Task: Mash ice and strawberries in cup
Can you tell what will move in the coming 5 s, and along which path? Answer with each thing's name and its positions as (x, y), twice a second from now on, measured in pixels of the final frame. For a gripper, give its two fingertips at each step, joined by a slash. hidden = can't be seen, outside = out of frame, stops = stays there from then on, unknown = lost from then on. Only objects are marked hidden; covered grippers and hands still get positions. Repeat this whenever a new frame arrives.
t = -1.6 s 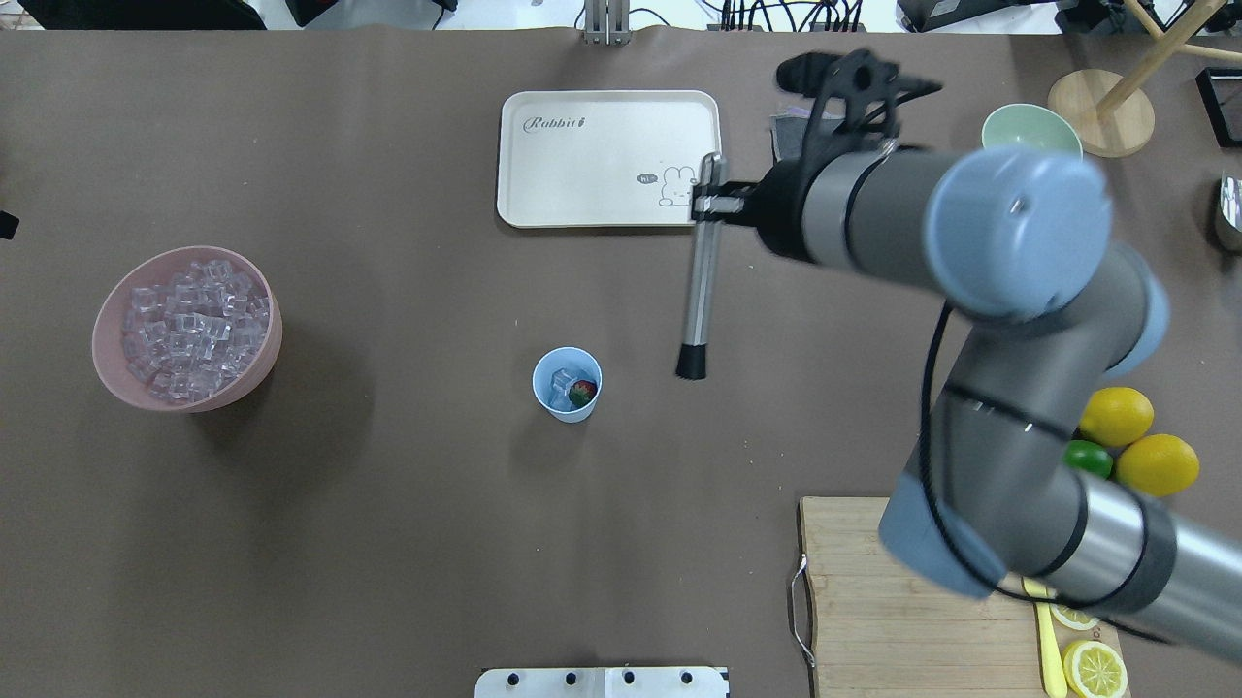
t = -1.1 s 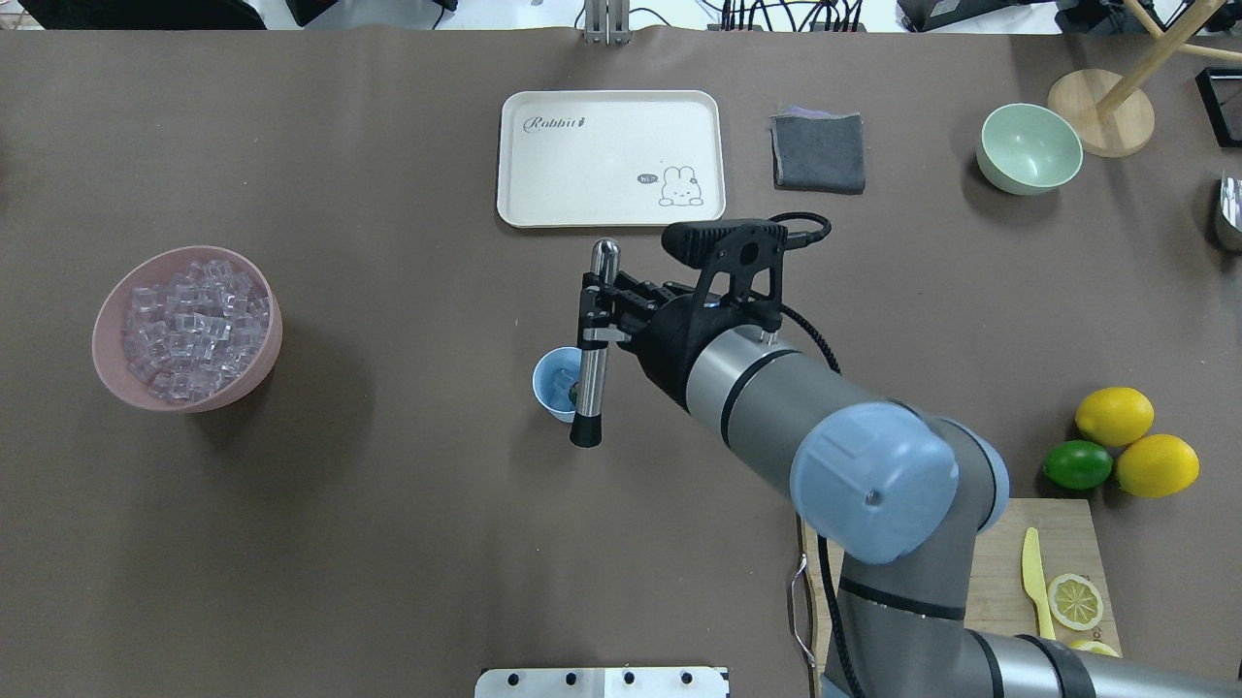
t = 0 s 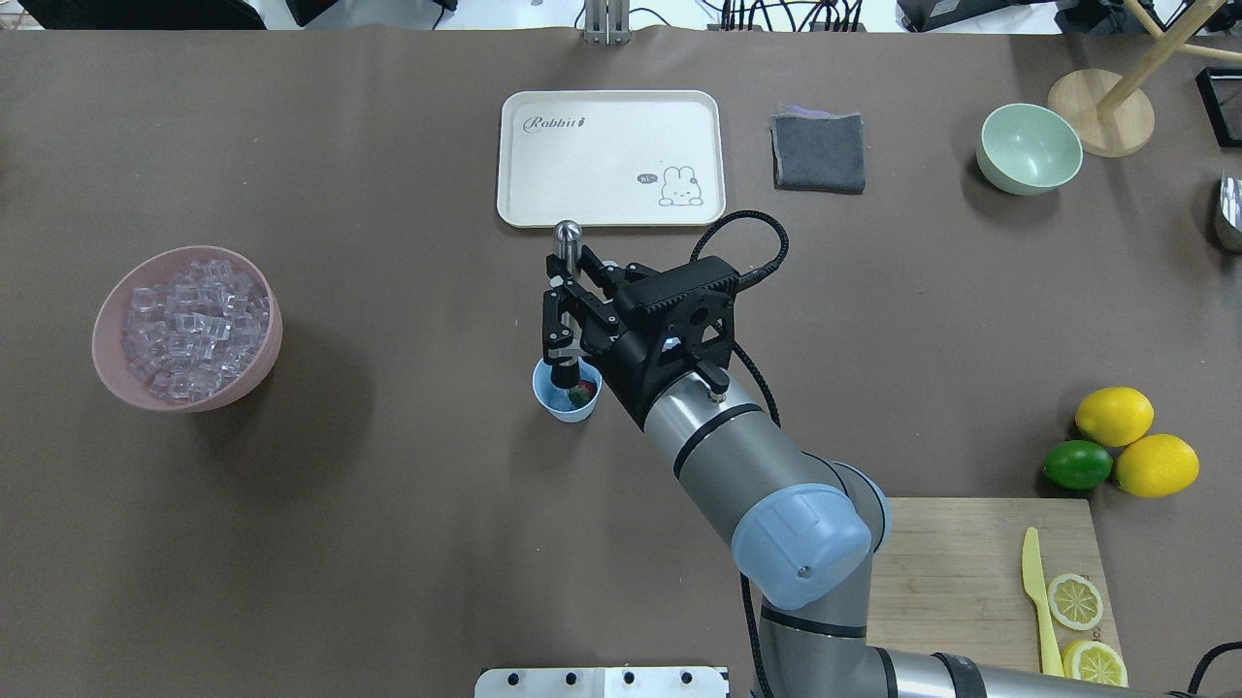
steel muddler with black tip: (567, 308) (564, 325) (562, 328) (549, 314) (545, 286) (557, 300) (554, 288) (552, 276) (623, 251) (739, 249) (853, 277)
robot's right gripper: (549, 267)/(575, 258) (545, 281)/(570, 272) (543, 287)/(568, 277) (528, 271)/(553, 262) (524, 238)/(550, 228) (537, 264)/(561, 255) (536, 277)/(559, 267) (525, 241)/(551, 231) (590, 202)/(615, 193) (745, 173)/(767, 166) (900, 220)/(920, 217)

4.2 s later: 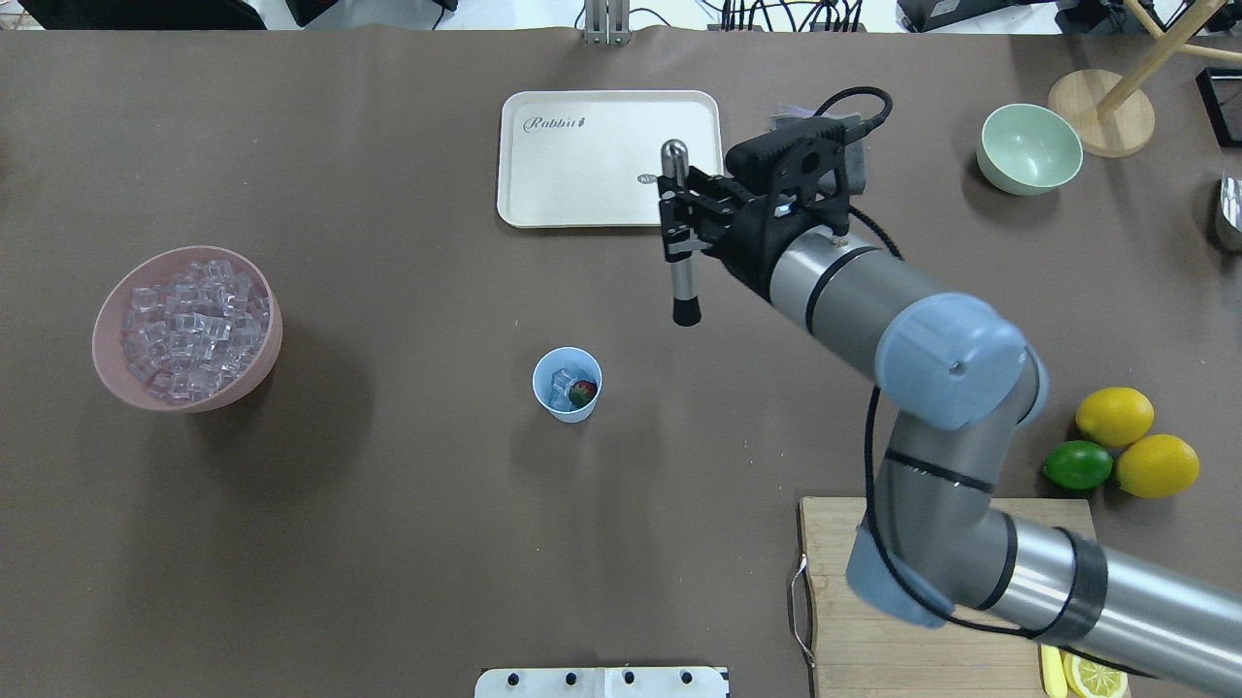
steel muddler with black tip: (681, 235) (795, 263) (908, 291) (993, 317) (1000, 336) (1006, 355) stops
robot's right gripper: (660, 186)/(683, 177) (826, 188)/(847, 182) (950, 246)/(970, 245) (980, 286)/(1000, 287) (976, 312)/(995, 312) (976, 315)/(1001, 314) (992, 278)/(1054, 280) (1116, 241)/(1183, 239) outside outside outside

